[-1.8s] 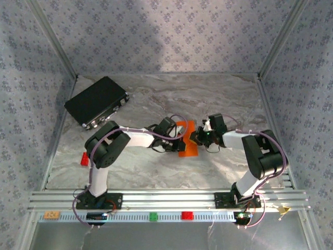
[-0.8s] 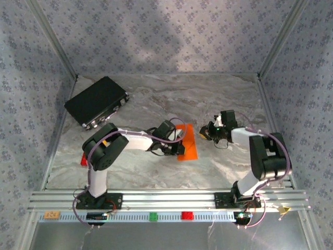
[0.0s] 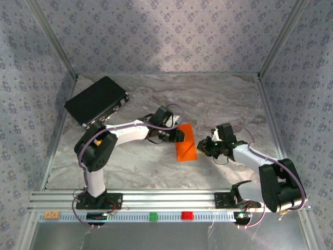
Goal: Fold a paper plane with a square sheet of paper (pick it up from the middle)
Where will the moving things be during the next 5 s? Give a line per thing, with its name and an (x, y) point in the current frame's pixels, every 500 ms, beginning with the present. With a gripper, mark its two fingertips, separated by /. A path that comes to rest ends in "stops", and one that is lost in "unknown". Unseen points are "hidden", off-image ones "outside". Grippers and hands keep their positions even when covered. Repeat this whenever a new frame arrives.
orange folded paper: (185, 143) (185, 143) (185, 143) (185, 143) (185, 143) (185, 143) (186, 141) (187, 138) (195, 136) (198, 137) (187, 139)
robot's left gripper: (181, 140)/(184, 140) (184, 143)/(186, 143) (181, 148)/(182, 148) (181, 149)/(182, 149) (181, 149)/(182, 149) (182, 149)/(182, 149) (182, 149)/(183, 149) (175, 142)/(180, 143) (157, 134)/(162, 133) (139, 130)/(144, 129) (121, 130)/(127, 128)
robot's right gripper: (197, 148)/(198, 149) (195, 150)/(197, 151) (193, 152)/(196, 154) (190, 151)/(194, 154) (188, 143)/(192, 146) (189, 141)/(192, 144) (190, 141)/(191, 142) (192, 141)/(192, 141) (197, 131)/(197, 131) (202, 132)/(203, 132) (182, 137)/(182, 137)

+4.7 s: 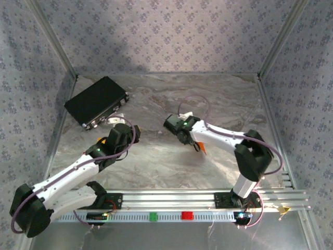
orange folded paper: (197, 137) (183, 140) (178, 142) stops
robot's left gripper: (131, 129)/(136, 128) (119, 131)/(125, 128) (124, 135)/(135, 131) (140, 132)/(152, 130) (140, 134)/(155, 131) (139, 134)/(154, 129) (156, 141)/(162, 138) (166, 144)/(170, 142) (170, 146)/(173, 144) (171, 145)/(171, 145) (171, 143)/(171, 143)
robot's right gripper: (197, 133)/(197, 133) (176, 141)/(177, 140) (174, 137)/(181, 138) (188, 138)/(192, 140) (186, 137)/(188, 138) (183, 141)/(184, 142) (184, 144)/(185, 145) (184, 144)/(185, 145) (184, 144)/(185, 145) (184, 143)/(187, 145) (179, 140)/(187, 142)

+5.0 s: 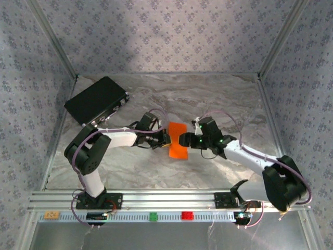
orange folded paper: (178, 141) (178, 141) (178, 141) (178, 141) (177, 141) (177, 140) (176, 140) (175, 141) (174, 143) (172, 145) (172, 147)
robot's left gripper: (171, 143)/(171, 143) (171, 143)/(171, 143) (171, 143)/(171, 143) (171, 143)/(171, 143) (171, 143)/(171, 143) (170, 143)/(170, 143) (165, 145)/(171, 142) (154, 139)/(163, 135) (150, 139)/(158, 135) (153, 138)/(157, 136) (167, 134)/(169, 134)
robot's right gripper: (179, 140)/(187, 142) (173, 156)/(181, 149) (169, 163)/(175, 153) (168, 159)/(172, 153) (170, 156)/(172, 153) (172, 155)/(172, 154) (173, 153)/(173, 153) (172, 151)/(172, 151) (170, 152)/(170, 152) (166, 156)/(166, 156) (168, 158)/(168, 157)

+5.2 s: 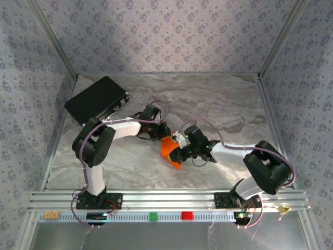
robot's right gripper: (168, 157)/(169, 157) (172, 155)/(172, 155) (178, 154)/(178, 153) stops

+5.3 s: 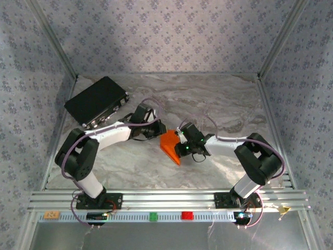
robot's left gripper: (165, 132)/(166, 132) (171, 145)/(171, 145) (172, 147)/(172, 147) (170, 150)/(170, 150) stops
robot's right gripper: (176, 150)/(177, 150) (176, 150)/(177, 150) (176, 150)/(177, 150) (176, 150)/(177, 150) (177, 150)/(177, 149) (176, 143)/(179, 142) (171, 157)/(171, 157) (171, 159)/(171, 159) (173, 161)/(173, 161) (170, 159)/(170, 158) (173, 163)/(174, 163)

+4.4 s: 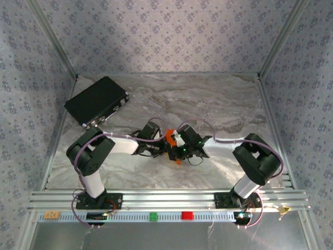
robot's left gripper: (171, 151)/(171, 151) (171, 151)/(171, 151) (171, 151)/(171, 151) (171, 151)/(171, 151) (172, 151)/(172, 151) (172, 151)/(172, 151) (172, 150)/(172, 150) (174, 153)/(174, 153) (171, 149)/(171, 149) (165, 144)/(165, 144) (161, 141)/(161, 141)
robot's right gripper: (169, 157)/(170, 157) (172, 162)/(173, 162) (175, 163)/(176, 163) (173, 160)/(174, 160) (178, 165)/(179, 165) (174, 158)/(175, 158) (176, 160)/(176, 160) (176, 160)/(176, 160) stops

